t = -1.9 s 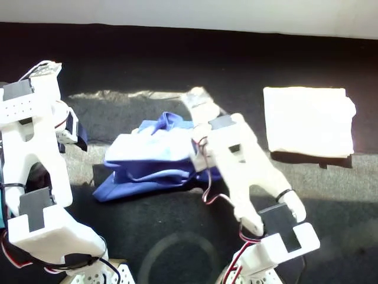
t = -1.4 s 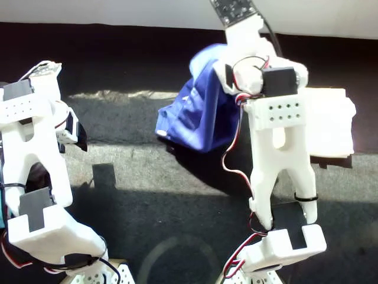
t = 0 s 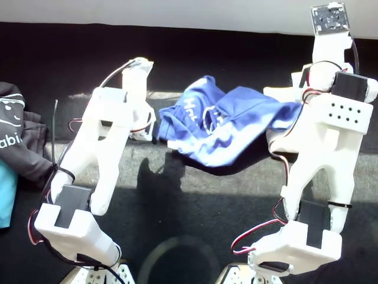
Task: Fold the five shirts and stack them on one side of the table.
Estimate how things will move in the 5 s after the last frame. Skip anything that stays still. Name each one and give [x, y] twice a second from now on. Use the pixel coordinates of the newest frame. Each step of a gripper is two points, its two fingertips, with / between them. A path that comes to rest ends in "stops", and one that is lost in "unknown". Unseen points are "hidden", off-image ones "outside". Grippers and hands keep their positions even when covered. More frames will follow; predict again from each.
blue printed T-shirt: [224, 121] [224, 121] [224, 121] [224, 121] [216, 119] [208, 117] [194, 127] [180, 136] stops
left gripper: [156, 143]/[144, 138] [164, 136]/[152, 135] [171, 130]/[161, 131] [179, 123]/[169, 128] [153, 120]/[146, 122] [126, 118]/[122, 116] [104, 142]/[100, 141] [82, 167]/[77, 167] [77, 172]/[73, 172] stops
right gripper: [302, 105]/[308, 106] [301, 106]/[307, 106] [300, 106]/[306, 106] [299, 106]/[305, 106] [292, 109]/[298, 108] [285, 111]/[291, 110] [254, 119]/[265, 117] [224, 127]/[239, 124] [207, 116]/[222, 112] [203, 108]/[212, 106] [205, 99]/[211, 97]

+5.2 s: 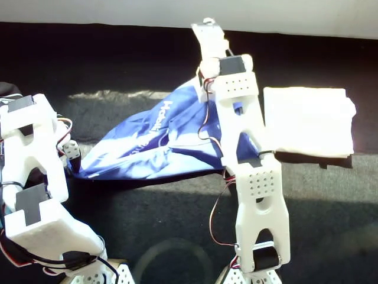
blue printed T-shirt: [178, 136] [180, 140] [182, 144] [183, 148] [184, 149] [184, 150] [188, 140] [192, 126] [196, 116] [196, 118] [188, 140]
left gripper: [77, 172]/[73, 172] [77, 172]/[73, 172] [77, 172]/[73, 172] [77, 172]/[73, 172] [77, 172]/[73, 172] [77, 172]/[73, 172] [78, 152]/[73, 152] [80, 126]/[74, 127] [80, 109]/[74, 110] [83, 116]/[78, 117] [102, 162]/[95, 162]
right gripper: [206, 95]/[211, 93] [211, 132]/[217, 130] [217, 169]/[222, 166] [222, 206]/[227, 203] [219, 211]/[225, 207] [216, 215]/[222, 211] [236, 174]/[242, 171] [261, 121]/[267, 119] [279, 81]/[287, 79] [282, 74]/[290, 72] [263, 110]/[270, 108]

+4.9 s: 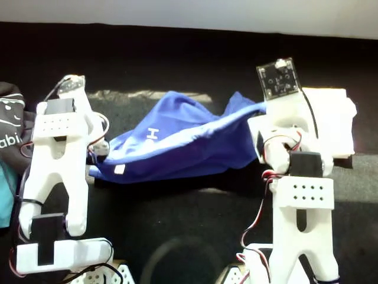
blue printed T-shirt: [188, 140] [187, 140] [187, 140] [187, 141] [195, 121] [209, 125] [205, 152] [204, 169] [203, 178] [198, 165] [180, 125]
left gripper: [100, 162]/[95, 163] [109, 162]/[94, 158] [107, 159]/[99, 157] [99, 152]/[94, 151] [71, 111]/[65, 111] [27, 108]/[20, 110] [8, 117]/[6, 122] [1, 123]/[0, 127] [2, 128]/[0, 131] [14, 119]/[8, 120] [53, 65]/[47, 65]
right gripper: [263, 110]/[270, 108] [262, 111]/[268, 109] [262, 111]/[268, 109] [264, 110]/[271, 108] [289, 79]/[301, 78] [345, 66]/[361, 65] [366, 100]/[373, 100] [375, 116]/[377, 117] [372, 115]/[377, 116] [347, 88]/[361, 88] [288, 26]/[300, 23]

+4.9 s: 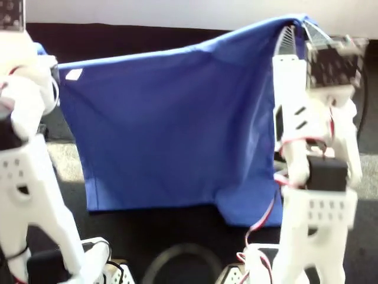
blue printed T-shirt: [180, 124] [181, 128] [182, 135] [182, 148] [183, 150] [183, 155] [183, 158] [183, 160] stops
left gripper: [51, 64]/[45, 64] [66, 75]/[60, 76] [80, 92]/[75, 93] [88, 119]/[84, 118] [90, 131]/[85, 130] [93, 152]/[88, 151] [94, 171]/[89, 170] [98, 179]/[92, 179] [98, 185]/[93, 184] [98, 189]/[93, 188] [100, 195]/[93, 194]
right gripper: [291, 25]/[302, 21] [274, 35]/[283, 33] [258, 55]/[265, 54] [251, 93]/[257, 91] [253, 107]/[259, 106] [255, 145]/[261, 143] [260, 178]/[266, 177] [260, 191]/[266, 189] [259, 198]/[265, 196] [257, 203]/[263, 201] [256, 206]/[263, 203]

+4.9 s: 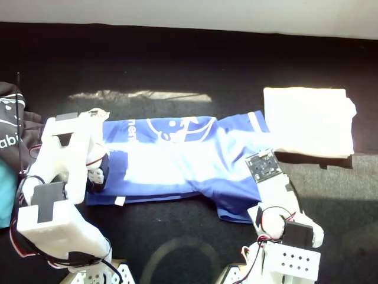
blue printed T-shirt: [183, 162] [181, 164] [180, 166] [180, 166] [178, 165] [172, 158] [168, 153] [166, 151] stops
left gripper: [98, 192]/[93, 191] [105, 203]/[93, 201] [110, 205]/[93, 202] [106, 170]/[94, 168] [111, 152]/[104, 151] [108, 140]/[103, 139] [99, 131]/[93, 129] [93, 126]/[85, 124] [94, 156]/[87, 155] [88, 179]/[83, 178] [87, 183]/[81, 182]
right gripper: [256, 206]/[262, 204] [256, 206]/[266, 202] [255, 196]/[269, 191] [256, 150]/[272, 146] [247, 134]/[260, 131] [236, 133]/[243, 130] [232, 123]/[240, 121] [232, 111]/[243, 109] [222, 114]/[235, 110] [212, 170]/[224, 164] [203, 190]/[213, 184]

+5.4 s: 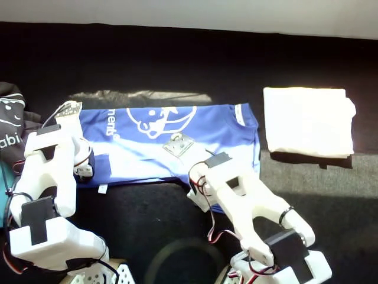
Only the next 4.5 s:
right gripper: [197, 196]/[204, 191] [206, 179]/[211, 176] [203, 184]/[210, 179] [200, 189]/[208, 183] [192, 193]/[202, 185] [198, 193]/[206, 187] [204, 194]/[213, 188] [203, 199]/[210, 194] [208, 192]/[214, 188] [212, 183]/[217, 179]

